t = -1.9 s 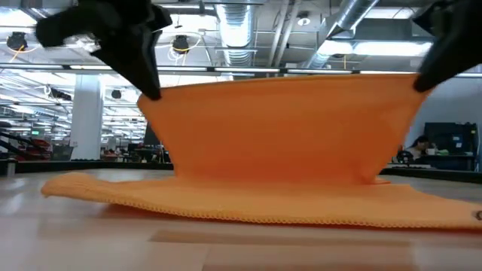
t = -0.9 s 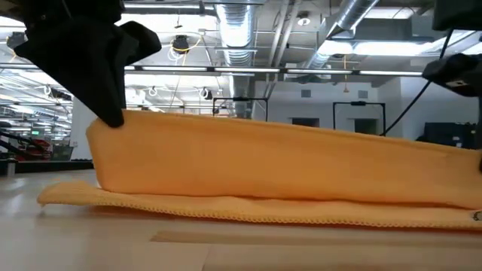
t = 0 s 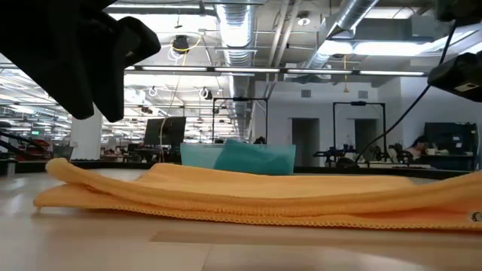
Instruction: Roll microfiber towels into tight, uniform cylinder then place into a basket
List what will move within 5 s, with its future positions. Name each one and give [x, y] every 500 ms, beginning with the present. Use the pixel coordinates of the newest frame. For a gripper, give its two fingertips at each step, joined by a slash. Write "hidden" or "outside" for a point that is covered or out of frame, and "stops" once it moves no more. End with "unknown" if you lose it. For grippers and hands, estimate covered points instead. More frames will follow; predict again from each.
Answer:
orange microfiber towel: [274, 197] [274, 197] [274, 197] [274, 197] [274, 195] [257, 191] [253, 190] [253, 190] [266, 189] [283, 188] [286, 192]
robot's left gripper: [120, 116]/[94, 113] [139, 111]/[119, 107] [205, 97]/[207, 99] [209, 147]/[211, 148] [182, 179]/[185, 179] [180, 183]/[183, 176] [211, 152]/[212, 149] [189, 175]/[192, 175] [191, 177]/[193, 176] [236, 205]/[240, 199] [247, 160]/[246, 147]
robot's right gripper: outside outside [396, 70]/[380, 72] [404, 181]/[383, 170] [404, 198]/[389, 188] [329, 175]/[329, 166] [340, 134]/[338, 127] [350, 133]/[343, 130] [354, 191]/[351, 188] [304, 178]/[308, 176] [345, 156]/[344, 154]

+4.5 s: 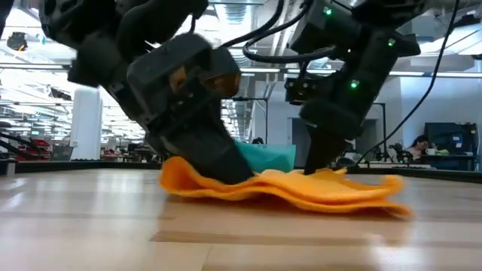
orange microfiber towel: [283, 188] [286, 192] [282, 196] [308, 193] [336, 190] [340, 190] stops
robot's left gripper: [236, 205]/[240, 199] [247, 160]/[246, 147] [206, 148]/[207, 147] [196, 152]/[199, 153] [196, 152]/[199, 153] [203, 144]/[206, 145] [249, 16]/[251, 15] [223, 66]/[218, 66] [238, 78]/[229, 75] [261, 11]/[253, 8] [247, 52]/[236, 46]
robot's right gripper: [304, 178]/[308, 176] [345, 156]/[344, 154] [332, 108]/[323, 112] [381, 215]/[367, 212] [389, 167]/[376, 167] [430, 90]/[407, 97] outside outside [459, 98]/[428, 97] outside [468, 52]/[412, 60]

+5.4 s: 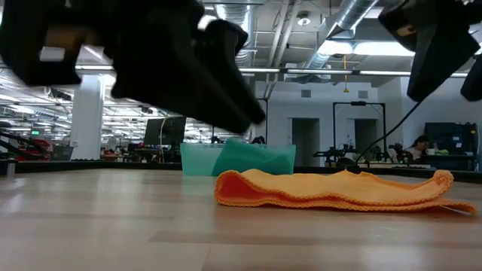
orange microfiber towel: [340, 190] [340, 190] [340, 190] [338, 190] [338, 186] [337, 172] [335, 132] [324, 149] [321, 165] [330, 175] [333, 180]
robot's left gripper: [265, 111]/[251, 119] [255, 160]/[240, 176] [246, 189]/[235, 203] [242, 194]/[237, 202] [250, 193]/[250, 194] [243, 165]/[242, 165] [245, 47]/[245, 47] [248, 97]/[248, 98] [256, 134]/[256, 134] [255, 134]/[257, 136] [253, 134]/[260, 140]
robot's right gripper: [469, 98]/[410, 99] [474, 144]/[414, 138] [464, 192]/[414, 180] [468, 214]/[422, 202] [408, 224]/[400, 221] [457, 173]/[456, 173] outside/[480, 44] [399, 109]/[398, 109] [385, 155]/[385, 155] [386, 157]/[386, 157] [368, 151]/[370, 148]

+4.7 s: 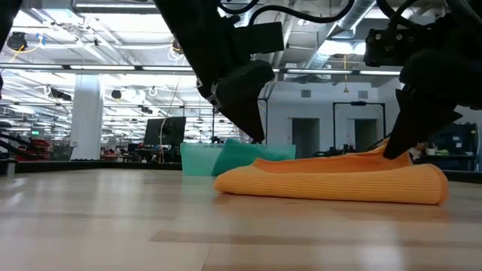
orange microfiber towel: [334, 179] [333, 181] [333, 182] [333, 182] [327, 182] [332, 185] [339, 187] [318, 184] [266, 178] [246, 176] [246, 176]
robot's left gripper: [254, 132]/[259, 137] [255, 142]/[259, 146] [281, 131]/[287, 133] [292, 140]/[298, 142] [255, 179]/[262, 182] [238, 189]/[251, 184] [294, 122]/[303, 117] [324, 188]/[335, 187] [245, 172]/[258, 177] [231, 105]/[241, 109] [207, 71]/[217, 75]
robot's right gripper: [387, 158]/[387, 157] [363, 150]/[365, 144] [371, 88]/[373, 86] [364, 78]/[367, 78] [361, 88]/[364, 86] [360, 89]/[363, 87] [359, 88]/[362, 86] [355, 89]/[359, 87] [355, 88]/[359, 87] [349, 86]/[353, 85] [316, 107]/[320, 107]

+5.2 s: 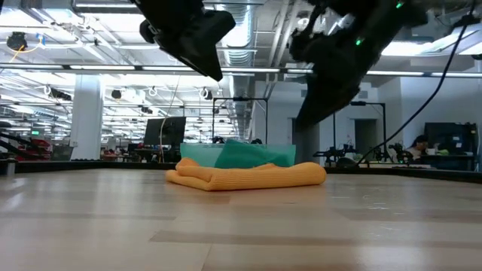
orange microfiber towel: [246, 176] [283, 177] [308, 177] [311, 177] [311, 177] [311, 176] [311, 176] [346, 180] [389, 185] stops
robot's left gripper: [207, 74]/[217, 78] [203, 78]/[212, 83] [203, 78]/[212, 83] [203, 78]/[212, 83] [203, 80]/[212, 85] [202, 81]/[211, 86] [176, 95]/[183, 100] [175, 96]/[183, 101] [189, 95]/[198, 99] [243, 107]/[253, 108] [284, 92]/[295, 85]
robot's right gripper: [295, 128]/[297, 129] [285, 181]/[288, 180] [347, 170]/[345, 164] [293, 143]/[293, 138] [285, 154]/[286, 151] [294, 160]/[294, 159] [294, 175]/[294, 173] [334, 197]/[329, 194] [445, 171]/[423, 167] [380, 86]/[373, 79] [398, 87]/[395, 81]

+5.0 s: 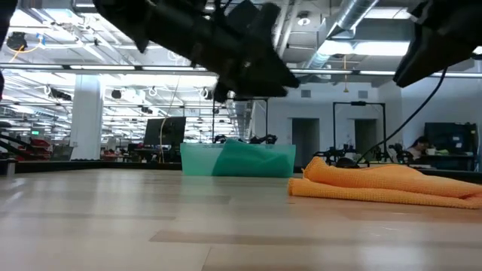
orange microfiber towel: [389, 185] [379, 184] [333, 179] [306, 179] [278, 179] [273, 179] stops
robot's left gripper: [284, 92]/[295, 85] [346, 153]/[360, 150] [276, 186]/[290, 190] [257, 114]/[268, 123] [205, 74]/[209, 86] [184, 84]/[180, 97] [149, 112]/[142, 120] [210, 85]/[208, 82] [230, 115]/[228, 119] [236, 115]/[234, 120] [236, 154]/[233, 173]
robot's right gripper: [398, 87]/[395, 81] [386, 94]/[385, 89] [385, 95]/[383, 89] [384, 95]/[382, 89] [371, 91]/[367, 87] [380, 79]/[371, 81] [383, 77]/[372, 79] [380, 83]/[370, 85] [377, 96]/[365, 97] [362, 109]/[349, 110] [350, 126]/[335, 124]

